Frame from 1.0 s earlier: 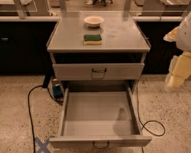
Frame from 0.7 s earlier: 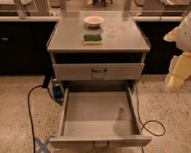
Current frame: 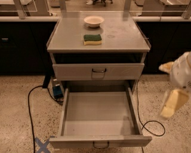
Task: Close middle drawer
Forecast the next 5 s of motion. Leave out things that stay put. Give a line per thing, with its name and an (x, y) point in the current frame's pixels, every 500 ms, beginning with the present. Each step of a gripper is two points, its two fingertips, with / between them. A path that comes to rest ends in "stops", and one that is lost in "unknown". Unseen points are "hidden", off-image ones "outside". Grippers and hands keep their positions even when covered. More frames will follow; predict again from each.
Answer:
robot gripper with yellow fingers: (159, 68)/(163, 117) (152, 91)/(153, 139) (144, 107)/(144, 152) (143, 109)/(143, 152) (139, 117)/(140, 152) (132, 130)/(134, 152) (129, 137)/(132, 152) (127, 141)/(129, 152) (124, 145)/(126, 152) (118, 146)/(121, 152) (114, 143)/(118, 152)

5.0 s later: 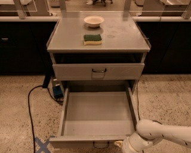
grey drawer with black handle: (99, 118) (99, 114) (99, 113) (99, 110) (99, 106) (99, 102) (98, 98) (98, 95) (98, 95) (98, 93) (98, 92)
robot gripper with yellow fingers: (114, 143)/(118, 152) (111, 138)/(116, 152) (110, 137)/(116, 152) (110, 131)/(116, 152) (110, 125)/(115, 152) (110, 119)/(113, 144) (110, 112)/(112, 135) (110, 108)/(110, 128) (110, 105)/(110, 126) (110, 102)/(110, 122) (111, 99)/(110, 118)

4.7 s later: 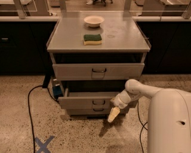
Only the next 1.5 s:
grey drawer with black handle: (98, 93) (98, 91) (98, 89) (98, 88)
robot gripper with yellow fingers: (110, 101)/(110, 121) (111, 98)/(110, 117) (112, 95)/(110, 113) (113, 93)/(110, 111)

